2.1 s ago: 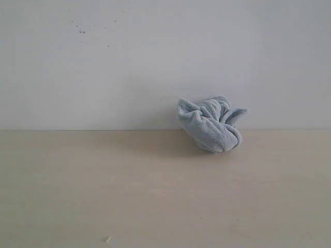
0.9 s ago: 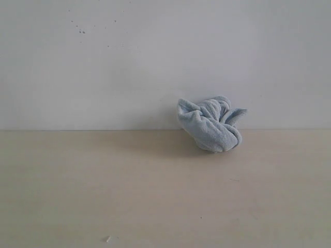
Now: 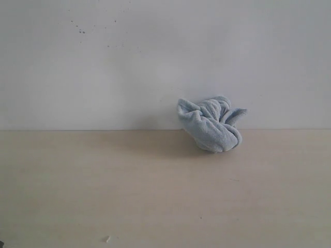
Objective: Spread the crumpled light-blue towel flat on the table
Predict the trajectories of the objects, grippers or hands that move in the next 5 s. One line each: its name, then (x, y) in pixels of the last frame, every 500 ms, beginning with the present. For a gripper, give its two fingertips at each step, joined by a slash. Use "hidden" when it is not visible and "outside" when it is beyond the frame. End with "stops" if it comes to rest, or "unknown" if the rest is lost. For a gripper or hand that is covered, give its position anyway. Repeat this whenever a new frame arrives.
light-blue towel: (212, 125) (212, 125) (212, 125) (212, 125) (212, 125) (212, 125) (216, 127) (251, 138) (292, 159) (294, 192) (294, 212)
robot's left gripper: outside outside (53, 246)/(55, 246) (52, 247)/(54, 247) (52, 247)/(53, 247) (52, 246)/(53, 246) (52, 246)/(53, 246) (52, 246)/(53, 246) outside outside (106, 236)/(106, 238)
robot's right gripper: outside (272, 105)/(272, 105) outside (273, 165)/(273, 165) (259, 101)/(274, 108) (234, 111)/(249, 123) (232, 123)/(232, 123) (263, 83)/(263, 83) (310, 73)/(310, 73) (320, 97)/(321, 97) (298, 157)/(299, 157)

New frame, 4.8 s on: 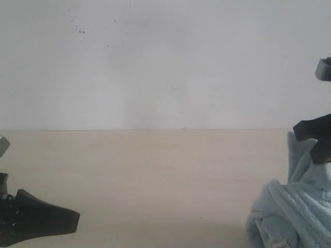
light-blue towel: (295, 212) (293, 213) (292, 213) (293, 214) (300, 213) (303, 213) (286, 198) (233, 186) (208, 216) (197, 235) (197, 235)
robot's left gripper: (82, 226)/(83, 227) outside (203, 203)/(213, 245) (247, 195)/(261, 226) (265, 192)/(279, 224) (268, 207)/(288, 224) (241, 185)/(244, 187) (96, 172)/(99, 174) (67, 176)/(72, 180) (57, 210)/(81, 236) (81, 183)/(104, 185)
robot's right gripper: (312, 157)/(313, 157) (284, 155)/(284, 155) (282, 156)/(282, 156) (283, 159)/(283, 159) (285, 160)/(285, 160) (285, 160)/(285, 160) (324, 152)/(324, 152) outside outside outside outside

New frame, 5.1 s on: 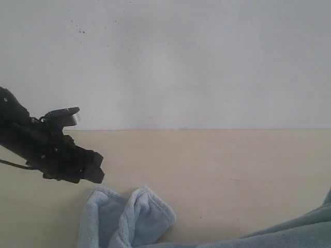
light-blue towel: (197, 235) (197, 235) (197, 235) (197, 235) (196, 235) (196, 235) (170, 231) (145, 227) (133, 224) (129, 223) (127, 223)
robot's left gripper: (82, 179)/(104, 180) (88, 202)/(105, 202) (97, 204)/(99, 205) (93, 204)/(97, 205) (86, 202)/(107, 205) (95, 204)/(97, 204) (55, 155)/(57, 155) (11, 188)/(14, 188) (4, 171)/(7, 171) (2, 154)/(5, 154) (5, 169)/(8, 169)
robot's right gripper: outside outside outside outside outside outside outside outside outside (228, 217)/(247, 197) outside

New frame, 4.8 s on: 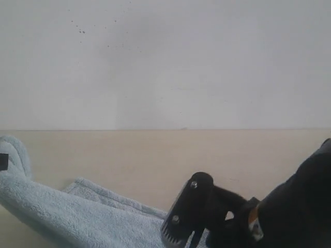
light-blue towel: (127, 223) (127, 223) (127, 223) (128, 220) (131, 216) (141, 215) (150, 214) (153, 225) (154, 228) stops
robot's left gripper: outside/(2, 162) (5, 168)/(8, 168) (7, 166)/(10, 165) (9, 168)/(12, 168) outside outside (8, 166)/(10, 166) (10, 169)/(12, 170) (11, 190)/(13, 190) (13, 186)/(15, 186) (15, 189)/(17, 189)
robot's right gripper: outside outside outside outside (245, 191)/(246, 190) outside (249, 183)/(261, 170) (303, 197)/(324, 178) outside outside outside

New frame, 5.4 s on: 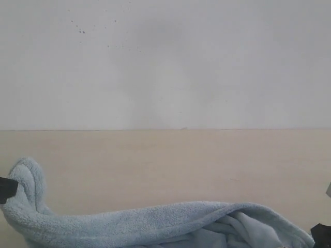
light-blue towel: (154, 228) (154, 227) (159, 218) (173, 196) (177, 186) (175, 195) (179, 204) (181, 208) stops
robot's left gripper: (14, 187)/(16, 188) (14, 187)/(16, 187) (4, 170)/(6, 171) outside outside (10, 137)/(12, 137) (18, 125)/(49, 131) (47, 132)/(49, 132) (17, 206)/(19, 207) (20, 212)/(22, 212) (21, 225)/(23, 226)
robot's right gripper: outside outside (289, 215)/(290, 216) outside outside outside (327, 146)/outside (294, 121)/(318, 124) (313, 216)/(314, 216) (291, 210)/(291, 210) (285, 204)/(285, 204)

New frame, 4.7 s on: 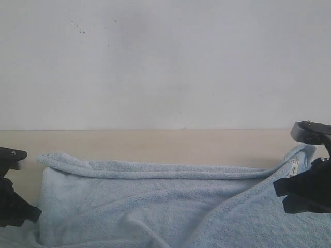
robot's left gripper: (21, 221)/(23, 221) (21, 227)/(23, 227) (10, 229)/(11, 230) (2, 245)/(4, 246) outside (11, 221)/(13, 221) (41, 224)/(43, 225) (41, 223)/(43, 224) (40, 222)/(42, 223) (59, 184)/(60, 185) (66, 194)/(67, 193)
robot's right gripper: (284, 208)/(284, 208) (285, 204)/(285, 204) (283, 209)/(283, 209) (283, 211)/(283, 211) (280, 215)/(280, 215) (317, 246)/(317, 246) outside outside outside (292, 191)/(292, 191) (220, 207)/(220, 207)

